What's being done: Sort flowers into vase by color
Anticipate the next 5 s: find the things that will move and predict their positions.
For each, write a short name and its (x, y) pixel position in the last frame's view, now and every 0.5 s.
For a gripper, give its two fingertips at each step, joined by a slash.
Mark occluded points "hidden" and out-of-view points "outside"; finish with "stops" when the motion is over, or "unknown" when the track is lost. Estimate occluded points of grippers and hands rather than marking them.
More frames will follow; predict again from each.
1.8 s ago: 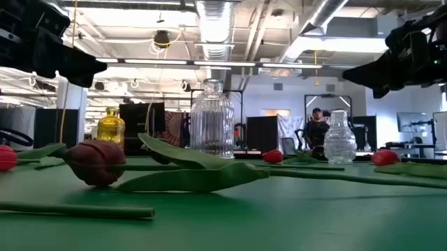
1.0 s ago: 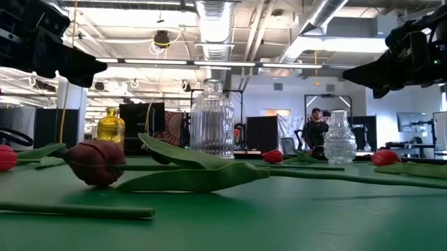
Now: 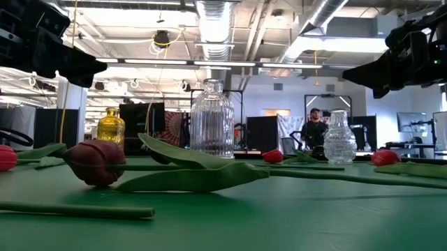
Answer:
robot's left gripper: (104, 69)/(94, 64) (104, 69)/(95, 65) (111, 68)/(105, 58) (119, 45)/(115, 36) (135, 49)/(134, 41) (166, 43)/(164, 37) (178, 51)/(177, 46) (177, 56)/(175, 51) (174, 63)/(171, 61) stops
robot's right gripper: (344, 78)/(343, 80) (344, 78)/(343, 80) (344, 78)/(343, 80) (344, 78)/(343, 80) (344, 59)/(343, 61) (337, 59)/(337, 61) (341, 54)/(342, 58) (380, 61)/(390, 74) (436, 106)/outside outside outside

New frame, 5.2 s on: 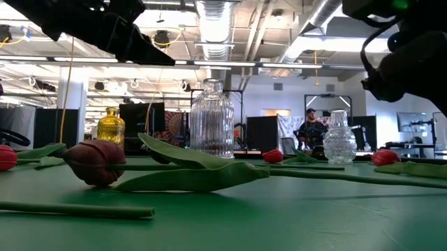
red tulip: (415, 166) (415, 166) (415, 166) (379, 152) (348, 88) (342, 36) (342, 39) (339, 54) (336, 68) (338, 82) (340, 87)
robot's left gripper: (174, 64)/(170, 62) (174, 64)/(170, 62) (174, 64)/(170, 62) (174, 64)/(170, 62) (174, 64)/(171, 60) (172, 67)/(174, 62) (176, 56)/(179, 49) (176, 57)/(178, 50) (174, 63)/(177, 54) stops
robot's right gripper: outside outside outside (418, 166)/(420, 166) (338, 79)/(339, 79) (348, 37)/(348, 37) (341, 41)/(342, 41) (335, 58)/(335, 58) (333, 70)/(336, 70) (337, 82)/(345, 84) (369, 80)/(371, 83)

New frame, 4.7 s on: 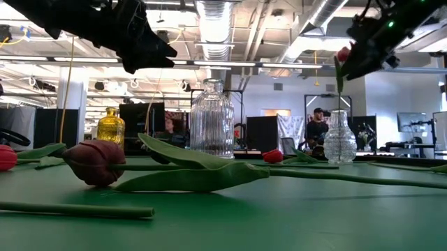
robot's left gripper: (173, 65)/(176, 56) (173, 66)/(175, 58) (172, 69)/(174, 61) (170, 73)/(172, 66) stops
robot's right gripper: (339, 75)/(347, 79) (378, 82)/(377, 86) (380, 99)/(378, 98) (384, 107)/(384, 106) (361, 94)/(367, 98) (356, 55)/(360, 61) (306, 20)/(311, 27) (283, 73)/(290, 77) (282, 118)/(288, 121) (281, 128)/(283, 129) (280, 128)/(277, 129)

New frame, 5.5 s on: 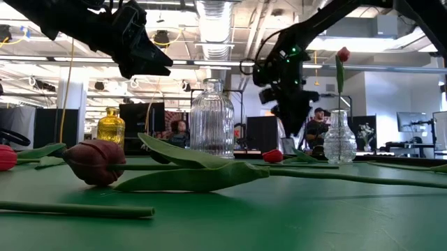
red tulip: (295, 159) (295, 159) (292, 159) (286, 156) (255, 108) (281, 47) (314, 16) (326, 31) (326, 47) (330, 65) (337, 74)
robot's right gripper: (296, 138)/(289, 139) (309, 155)/(300, 154) (312, 163)/(304, 161) (295, 160)/(295, 160) (253, 113)/(253, 113) (264, 23)/(264, 24) (311, 7)/(311, 7) (326, 25)/(326, 25) (321, 44)/(321, 44) (324, 58)/(326, 58) (335, 64)/(341, 65)

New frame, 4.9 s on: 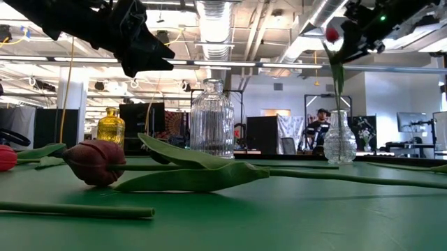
red tulip: (336, 73) (343, 77) (348, 81) stops
red tulip: (29, 160) (29, 160) (29, 160) (29, 160) (29, 160) (29, 160) (34, 159) (40, 158) (115, 113) (186, 45) (196, 23)
robot's left gripper: (173, 67)/(174, 57) (173, 67)/(174, 57) (162, 84)/(162, 72) (95, 132)/(104, 119) (75, 124)/(86, 118) (64, 152)/(73, 153) (67, 165)/(75, 168) (86, 156)/(86, 156) (164, 101)/(164, 101) (213, 35)/(213, 35) (218, 23)/(218, 23)
robot's right gripper: (331, 63)/(336, 64) (352, 56)/(359, 59) (354, 40)/(358, 50) (360, 20)/(356, 38) (377, 1)/(361, 23) (369, 9)/(354, 27) (366, 13)/(352, 31) (365, 14)/(351, 31) outside/(322, 3) outside (238, 34)/(229, 15)

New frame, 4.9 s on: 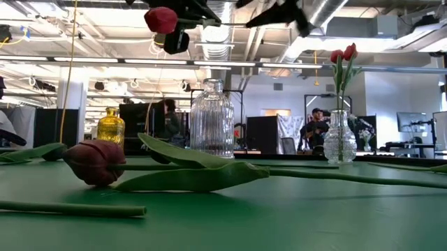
red tulip: (196, 22) (196, 24) (196, 27) (232, 36) (284, 32) (326, 32) (327, 43) (326, 57) (323, 76) (319, 79) (319, 79)
robot's left gripper: (218, 23)/(218, 23) (218, 26)/(218, 26) (217, 30)/(217, 30) (213, 37)/(216, 24) (197, 33)/(199, 22) (199, 38)/(200, 27) (198, 44)/(199, 34) (198, 45)/(199, 34) (197, 46)/(199, 35) (197, 45)/(197, 34) (188, 52)/(183, 39)
robot's right gripper: (246, 28)/(237, 9) (222, 40)/(216, 26) (222, 33)/(221, 31) (230, 43)/(230, 43) (297, 29)/(297, 29) (325, 38)/(325, 38) (326, 54)/(326, 54) (326, 61)/(327, 61) (327, 69)/(333, 70) (338, 67)/(343, 71) (342, 41)/(339, 53)

